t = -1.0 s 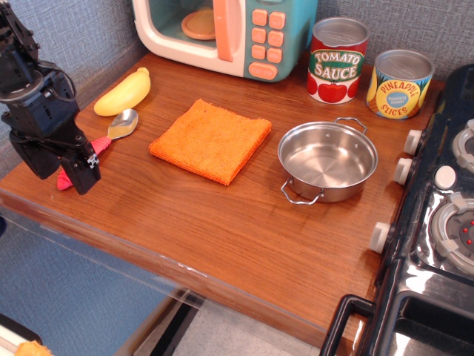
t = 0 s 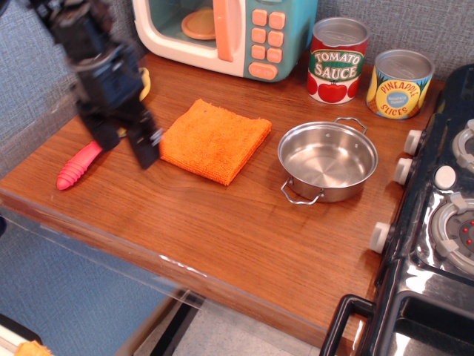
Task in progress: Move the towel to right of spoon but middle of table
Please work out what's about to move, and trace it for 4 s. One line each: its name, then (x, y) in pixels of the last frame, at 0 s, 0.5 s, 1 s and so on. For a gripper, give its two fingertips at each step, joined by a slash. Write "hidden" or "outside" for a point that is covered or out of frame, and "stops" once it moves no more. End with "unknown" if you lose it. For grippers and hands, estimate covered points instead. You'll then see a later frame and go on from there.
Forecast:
orange folded towel: (211, 141) (211, 141) (212, 141) (206, 144) (175, 168) (158, 192) (153, 200) (149, 203) (148, 204)
black robot gripper: (108, 147)/(147, 166) (167, 123)/(210, 138) (204, 133)/(243, 151) (199, 137)/(238, 154) (167, 159)/(207, 176) (151, 181)/(191, 202) (145, 189)/(185, 210) (130, 177)/(172, 198) (113, 168)/(157, 188)

